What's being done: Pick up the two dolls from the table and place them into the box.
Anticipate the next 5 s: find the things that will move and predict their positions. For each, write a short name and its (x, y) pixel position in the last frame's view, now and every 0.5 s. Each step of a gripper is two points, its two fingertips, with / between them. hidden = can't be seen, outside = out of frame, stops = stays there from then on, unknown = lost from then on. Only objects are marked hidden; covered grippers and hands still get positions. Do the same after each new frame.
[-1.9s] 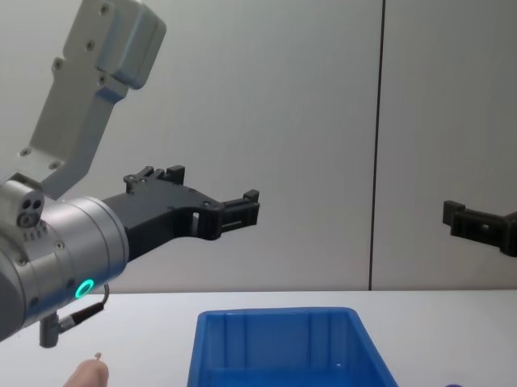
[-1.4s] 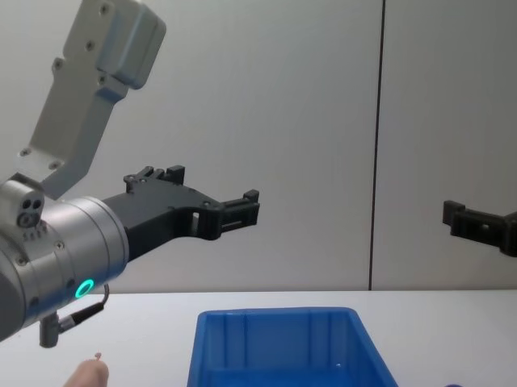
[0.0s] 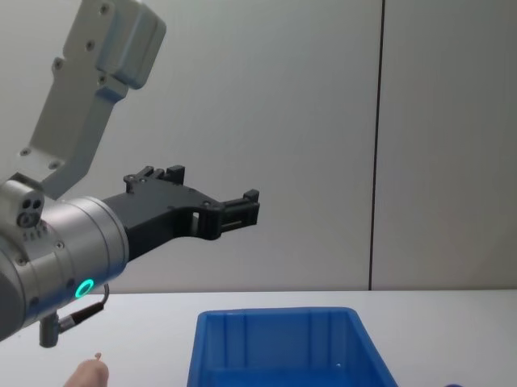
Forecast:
brown toy animal: hidden hidden hidden hidden (515, 356) (513, 346) (502, 281) (449, 273) (372, 317) (294, 362) hidden
right gripper: outside outside outside outside outside outside (481, 273)/(512, 260) (428, 288)/(463, 273) (341, 313)/(382, 294) (254, 338)/(300, 316) (220, 349)/(276, 321)

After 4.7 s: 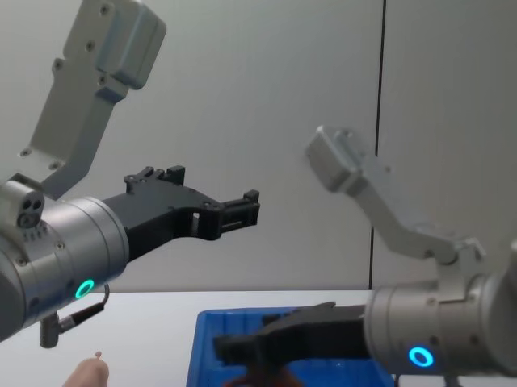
right gripper: (219, 348)/(267, 324) (221, 350)/(282, 319) (287, 333)/(347, 305) (368, 311)/(423, 289) (450, 288)/(500, 273) (485, 347)/(515, 332) (464, 382)/(514, 362) (444, 385)/(493, 379) (432, 385)/(478, 385) (435, 385)/(477, 385) (438, 385)/(476, 385)

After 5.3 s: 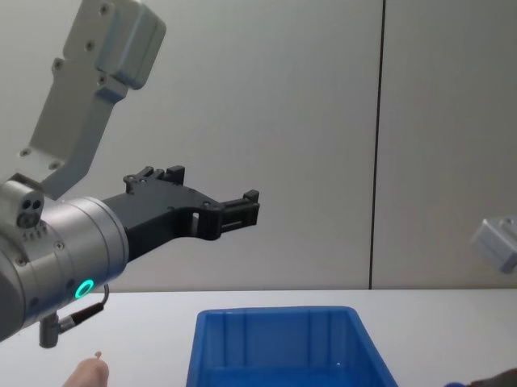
round blue toy: (456, 385) (445, 340) (407, 286) (362, 229) (335, 261) (320, 353) (306, 377) stops
left gripper: (178, 173)/(253, 198) (178, 173)/(253, 198) (178, 173)/(253, 198) (178, 173)/(253, 198) (178, 173)/(253, 198) (178, 173)/(253, 198) (178, 173)/(253, 198) (167, 181)/(242, 206) (153, 192)/(229, 215) (130, 213)/(207, 235) (69, 281)/(149, 295)
right gripper: (440, 385)/(476, 385) (417, 338)/(458, 327) (376, 282)/(417, 271) (331, 225)/(370, 216) (310, 234)/(344, 222) (305, 286)/(333, 268) (302, 306)/(341, 278) (348, 295)/(394, 268) (406, 277)/(457, 255) (453, 263)/(508, 244) outside

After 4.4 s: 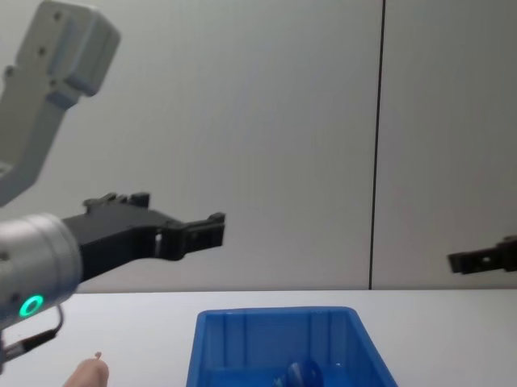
pink toy pig: (88, 376) (88, 376) (88, 376) (88, 376) (88, 376) (90, 374) (94, 370) (99, 323) (131, 250) (181, 209) (234, 257)
left gripper: (142, 200)/(219, 223) (81, 267)/(161, 283) (59, 316)/(132, 328) (63, 353)/(122, 364) (71, 374)/(122, 384) (82, 378)/(116, 385) (85, 376)/(114, 383) (98, 307)/(123, 314) (127, 234)/(153, 239) (176, 194)/(202, 196) (230, 222)/(253, 223)

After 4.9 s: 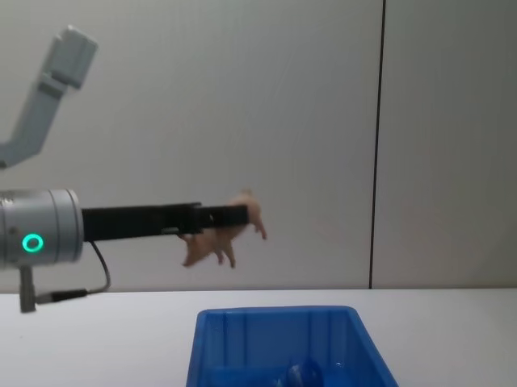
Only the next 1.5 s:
pink toy pig: (223, 229) (279, 368) (302, 378) (317, 385)
left gripper: (221, 214)/(244, 214) (266, 257)/(288, 258) (241, 246)/(287, 245) (226, 239)/(287, 238)

